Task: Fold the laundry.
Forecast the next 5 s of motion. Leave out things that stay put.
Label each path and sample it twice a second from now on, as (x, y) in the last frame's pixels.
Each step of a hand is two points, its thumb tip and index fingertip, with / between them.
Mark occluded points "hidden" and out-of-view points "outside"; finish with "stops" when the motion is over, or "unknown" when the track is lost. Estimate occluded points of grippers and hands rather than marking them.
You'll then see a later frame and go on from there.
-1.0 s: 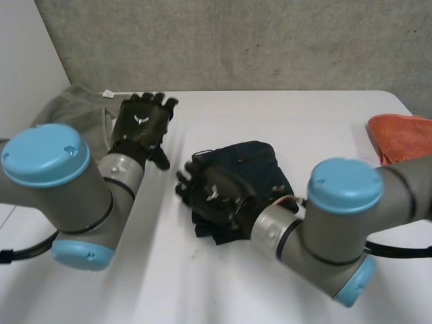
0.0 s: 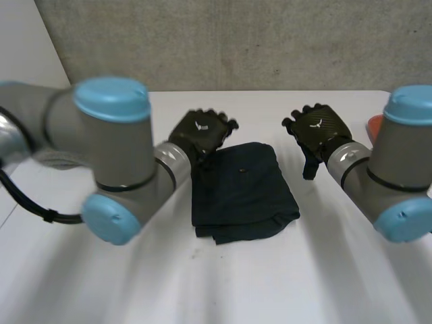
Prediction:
folded dark navy towel: (242, 192) (241, 190) (240, 188) (260, 164) (302, 164) (335, 163) (339, 153) (358, 104) (413, 110) (413, 137) (413, 142)
left robot hand: (207, 181)/(236, 126) (212, 184)/(246, 119) (216, 188)/(255, 112) (215, 184)/(254, 109) (212, 182)/(249, 107) (210, 180)/(245, 106) (210, 179)/(245, 105) (209, 176)/(242, 102) (211, 176)/(243, 101) (211, 176)/(243, 101) (194, 148)/(220, 69)
right robot hand: (308, 178)/(284, 124) (284, 193)/(263, 146) (260, 209)/(242, 169) (283, 184)/(268, 142) (328, 187)/(307, 143) (365, 191)/(340, 148) (369, 183)/(344, 139) (391, 122)/(368, 80) outside outside (409, 90)/(399, 20)

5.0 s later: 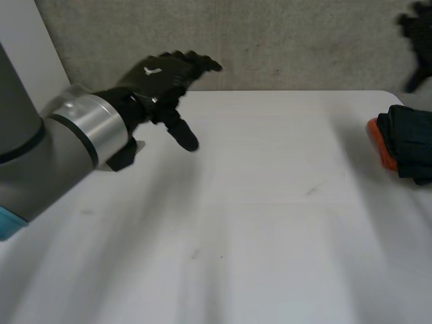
gray towel: (82, 130) (82, 130) (82, 130) (116, 132) (196, 159) (236, 188) (235, 187) (223, 174) (202, 152) (198, 156) (206, 176)
left robot hand: (194, 148)/(220, 69) (76, 147)/(92, 97) (87, 160)/(100, 124) (133, 146)/(142, 128) (210, 151)/(224, 118) (209, 164)/(225, 111) (174, 152)/(188, 120) (157, 125)/(170, 101) (152, 86)/(165, 63) (150, 94)/(164, 65) (151, 133)/(166, 95)
right robot hand: (409, 90)/(399, 20) (292, 221)/(265, 157) (294, 228)/(267, 165) (308, 220)/(284, 158) (330, 202)/(312, 140) (330, 210)/(312, 150) (321, 233)/(301, 175) (312, 241)/(295, 185) (304, 241)/(292, 186) (309, 231)/(296, 182) (321, 216)/(304, 173)

